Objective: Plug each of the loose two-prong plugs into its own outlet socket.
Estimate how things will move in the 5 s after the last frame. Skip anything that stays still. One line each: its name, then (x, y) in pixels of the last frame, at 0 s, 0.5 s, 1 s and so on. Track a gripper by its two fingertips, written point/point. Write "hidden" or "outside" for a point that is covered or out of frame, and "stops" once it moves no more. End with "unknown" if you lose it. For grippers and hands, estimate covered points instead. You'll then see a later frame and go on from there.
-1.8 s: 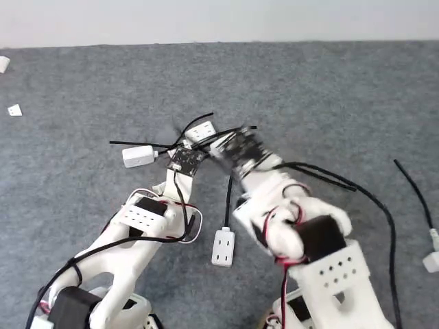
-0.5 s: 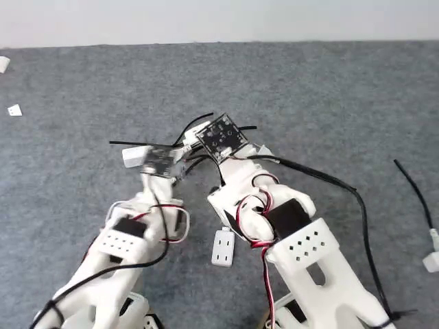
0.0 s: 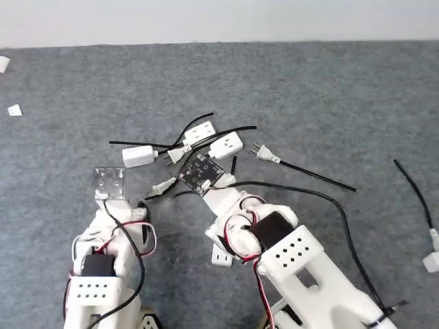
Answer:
white two-prong plug with black cord: (222, 208) (209, 221) (209, 217) (251, 215) (263, 213) (271, 214) (273, 218) (275, 223) (276, 225) (276, 225) (274, 219)
left gripper: (123, 207)/(142, 204) (128, 210)/(147, 208) (128, 210)/(147, 209) (131, 224)/(149, 225) stops
right gripper: (219, 215)/(232, 205) (205, 229)/(217, 217) (204, 225)/(217, 215) (246, 220)/(260, 214) (258, 218)/(272, 212) (265, 219)/(279, 212) (267, 223)/(281, 216) (268, 227)/(282, 219) (270, 228)/(283, 221) (270, 228)/(283, 221) (268, 223)/(281, 216)

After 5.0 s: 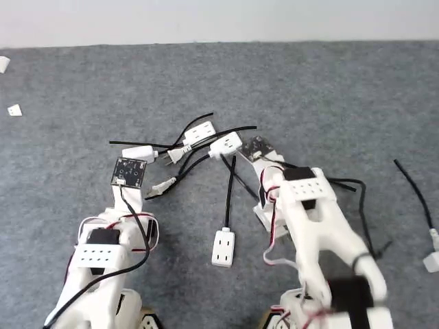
white two-prong plug with black cord: (274, 219) (232, 194) (202, 192) (194, 192) (209, 189) (229, 207) (234, 218) (230, 223) (251, 216) (276, 208) (287, 205)
left gripper: (130, 223)/(148, 225) (134, 216)/(151, 219) (136, 222)/(151, 229) (136, 223)/(152, 232) (134, 217)/(151, 221) (131, 211)/(149, 213) (130, 210)/(148, 210) (130, 210)/(148, 211) (139, 215)/(157, 218) (165, 223)/(184, 227) (202, 239)/(224, 243)
right gripper: (268, 223)/(281, 216) (226, 202)/(240, 193) (197, 199)/(210, 190) (189, 199)/(202, 190) (203, 195)/(217, 188) (221, 211)/(237, 206) (224, 220)/(241, 215) (219, 224)/(237, 218) (240, 214)/(258, 212) (266, 202)/(284, 204) (279, 199)/(296, 202)

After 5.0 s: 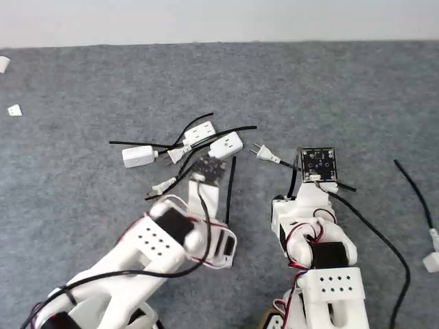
white two-prong plug with black cord: (287, 205) (287, 204) (287, 204) (287, 204) (287, 204) (287, 204) (287, 204) (287, 204) (287, 204) (279, 202) (260, 202)
white outlet socket with black cord: (224, 236) (224, 236) (224, 235) (226, 220) (228, 202) (224, 181) (222, 181) (219, 193) (220, 202) stops
left gripper: (202, 239)/(224, 243) (207, 245)/(233, 251) (211, 243)/(232, 248) (215, 228)/(237, 232) (216, 211)/(239, 214) (212, 189)/(235, 192) (210, 190)/(233, 194) (207, 201)/(229, 205) (205, 210)/(254, 218) (196, 214)/(266, 224) (184, 210)/(238, 216)
right gripper: (279, 199)/(296, 202) (279, 197)/(296, 201) (279, 197)/(296, 201) (279, 197)/(296, 201) (279, 197)/(296, 201) (279, 197)/(296, 201) (279, 197)/(296, 201) (279, 197)/(296, 201) (278, 196)/(295, 199) (271, 194)/(288, 196) (251, 195)/(268, 195)

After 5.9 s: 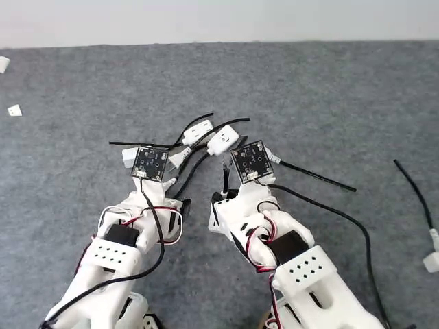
white two-prong plug with black cord: (224, 202) (224, 201) (228, 198) (228, 199) (228, 199) (227, 200) (221, 202) (243, 201) (275, 203) (283, 210) (282, 213)
left gripper: (163, 202)/(189, 201) (162, 203)/(187, 202) (160, 206)/(187, 206) (160, 206)/(187, 206) (160, 206)/(187, 206) (161, 207)/(187, 208) (163, 208)/(188, 210) (166, 212)/(189, 215) (169, 216)/(190, 220) stops
right gripper: (216, 195)/(233, 193) (215, 194)/(232, 191) (219, 196)/(235, 193) (219, 196)/(235, 194) (220, 196)/(236, 193) (218, 196)/(234, 193) (212, 198)/(228, 194) (235, 200)/(250, 197) (267, 206)/(282, 203) (275, 212)/(290, 209) (274, 215)/(289, 212)

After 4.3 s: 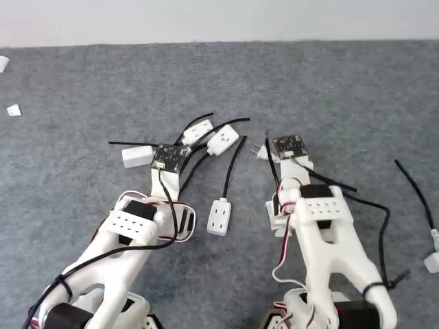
white two-prong plug with black cord: (283, 209) (282, 212) (281, 214) (280, 216) (279, 217) (279, 218) (279, 218) (274, 218) (267, 217) (271, 215) (276, 214)
left gripper: (169, 216)/(190, 220) (168, 216)/(189, 220) (167, 215)/(188, 219) (166, 215)/(187, 219) (166, 215)/(187, 219) (166, 215)/(187, 219) (166, 215)/(187, 219) (168, 213)/(196, 219) (178, 212)/(215, 219) (201, 218)/(224, 223) (209, 209)/(234, 214)
right gripper: (276, 211)/(291, 208) (275, 214)/(290, 211) (274, 217)/(289, 214) (273, 218)/(288, 215) (271, 220)/(286, 215) (271, 222)/(287, 217) (271, 221)/(286, 216) (267, 221)/(282, 215) (260, 221)/(274, 215) (264, 218)/(279, 213) (269, 217)/(284, 213)

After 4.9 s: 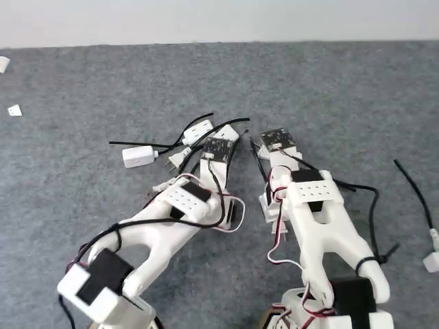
white two-prong plug with black cord: (276, 215) (279, 214) (283, 214) (282, 207) (270, 186) (254, 172) (244, 168) (243, 174) (246, 183) hidden hidden
white outlet socket with black cord: (220, 201) (230, 194) (240, 187) (244, 185) stops
left gripper: (207, 210)/(230, 215) (218, 204)/(246, 209) (229, 197)/(261, 203) (219, 200)/(257, 206) (189, 197)/(228, 199) (176, 193)/(214, 193) (176, 193)/(215, 193) (182, 196)/(213, 200) (181, 199)/(202, 206) (181, 207)/(197, 215) (182, 215)/(194, 226)
right gripper: (268, 217)/(283, 213) (272, 217)/(287, 213) (275, 216)/(290, 213) (275, 209)/(290, 206) (262, 188)/(277, 184) (246, 171)/(262, 167) (234, 163)/(251, 160) (232, 168)/(250, 165) (236, 176)/(253, 173) (235, 184)/(252, 179) (233, 191)/(249, 185)

